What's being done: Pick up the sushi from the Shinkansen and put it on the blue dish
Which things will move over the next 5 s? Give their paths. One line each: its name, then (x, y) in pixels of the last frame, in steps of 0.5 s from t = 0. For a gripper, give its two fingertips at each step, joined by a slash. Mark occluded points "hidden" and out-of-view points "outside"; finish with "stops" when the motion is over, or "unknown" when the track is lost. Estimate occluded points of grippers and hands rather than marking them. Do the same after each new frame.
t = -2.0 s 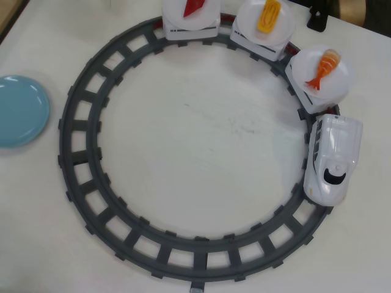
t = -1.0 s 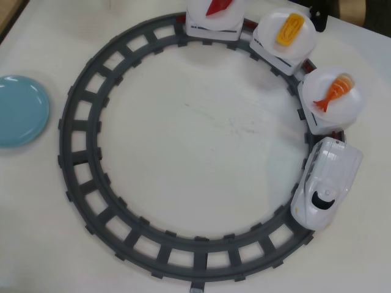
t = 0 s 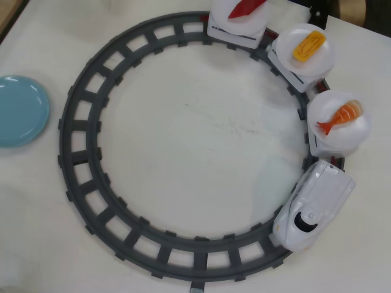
orange shrimp sushi: (342, 117) (343, 129) (343, 142) (341, 154) (338, 167) (334, 179) (327, 192) (320, 204) (311, 214) (302, 225) (291, 233)
yellow egg sushi: (309, 46) (317, 56) (324, 66) (330, 76) (336, 88) (340, 100) (343, 112) (345, 125) (344, 138) (342, 151) (339, 164)
red tuna sushi: (247, 7) (260, 11) (271, 16) (281, 22) (291, 29) (301, 37) (310, 46) (318, 56) (326, 66) (332, 78) (337, 90)
white toy Shinkansen engine: (313, 205) (305, 216) (296, 225) (286, 233) (274, 241) (261, 247) (248, 252) (233, 256) (218, 257) (203, 258) (187, 257)
train car with white plate: (338, 123) (339, 136) (339, 148) (337, 160) (334, 172) (329, 184) (323, 195) (315, 206) (307, 217) (297, 226) (287, 234)
train car with white plate: (302, 56) (310, 66) (317, 75) (323, 86) (329, 97) (334, 108) (337, 119) (339, 131) (339, 143) (337, 155) (335, 168)
train car with white plate: (239, 16) (251, 21) (262, 27) (272, 32) (282, 39) (291, 46) (301, 54) (309, 63) (316, 73) (322, 83) (329, 94)
white robot gripper: outside outside (23, 190)/(21, 214) (59, 204)/(59, 227) (93, 200)/(92, 229) (116, 219)/(114, 247) (139, 216)/(133, 252) (160, 224)/(148, 259) (170, 226)/(155, 258) (182, 221)/(164, 254) (186, 221)/(167, 253)

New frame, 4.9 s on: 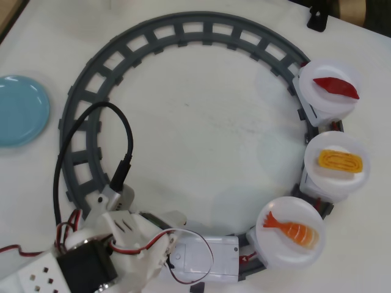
orange shrimp sushi: (293, 232) (281, 239) (267, 246) (253, 250) (239, 254) (224, 257) (210, 257) (202, 254) (167, 204) (75, 133) (30, 112)
yellow egg sushi: (340, 161) (336, 174) (331, 186) (324, 198) (316, 209) (306, 220) (296, 229) (290, 233) (278, 240) (265, 246) (250, 251)
red tuna sushi: (337, 87) (340, 99) (343, 112) (345, 126) (345, 139) (344, 152) (342, 165) (340, 172) (336, 183) (330, 195) (322, 207)
white toy Shinkansen engine: (190, 257) (176, 255) (162, 252) (148, 247) (136, 240) (124, 232) (114, 224) (108, 218) (101, 210) (95, 199) (89, 188)
train car with white plate: (289, 233) (277, 239) (264, 246) (251, 251) (236, 255) (222, 257) (207, 258) (198, 257) (186, 256) (171, 253) (156, 248)
train car with white plate: (335, 165) (331, 177) (326, 189) (319, 201) (311, 212) (302, 221) (293, 230) (286, 235) (276, 241) (263, 246) (249, 251)
train car with white plate: (328, 92) (332, 102) (336, 113) (339, 125) (340, 138) (339, 150) (337, 162) (335, 169) (331, 179) (326, 192) (318, 203)
white robot gripper: (185, 220)/(166, 253) (187, 225)/(169, 255) (194, 223)/(174, 253) (204, 224)/(183, 253) (215, 232)/(193, 259) (222, 235)/(200, 261) (215, 246)/(197, 263) (207, 247)/(194, 259) (173, 198)/(161, 211) (78, 125)/(73, 142) (35, 102)/(34, 120)

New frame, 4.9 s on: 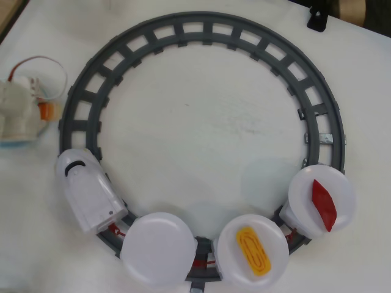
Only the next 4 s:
orange shrimp sushi: (34, 110) (15, 116) (0, 120) hidden hidden (0, 118) stops
yellow egg sushi: (254, 251) (238, 254) (223, 257) (206, 257) (190, 255) (173, 253) (157, 248) (142, 241) (129, 234)
red tuna sushi: (324, 205) (314, 216) (304, 227) (293, 236) (279, 244) (264, 251) (248, 256) (232, 259) (216, 261)
white toy Shinkansen engine: (90, 191) (85, 178) (80, 165) (77, 153) (76, 140) (75, 126) (76, 114) (78, 102) (82, 91)
train car with white plate: (159, 249) (145, 243) (132, 236) (120, 228) (109, 217) (98, 207) (90, 195) (82, 183) (77, 170)
train car with white plate: (252, 251) (237, 254) (222, 257) (207, 258) (191, 256) (175, 254) (160, 249) (145, 244) (133, 237)
train car with white plate: (320, 201) (312, 211) (303, 221) (293, 230) (280, 238) (267, 245) (252, 250) (237, 255) (222, 257)
white robot gripper: (35, 102)/(34, 120) outside outside (17, 93)/(15, 119) (39, 114)/(31, 145) (46, 138)/(35, 171) (2, 163)/(0, 192) outside outside

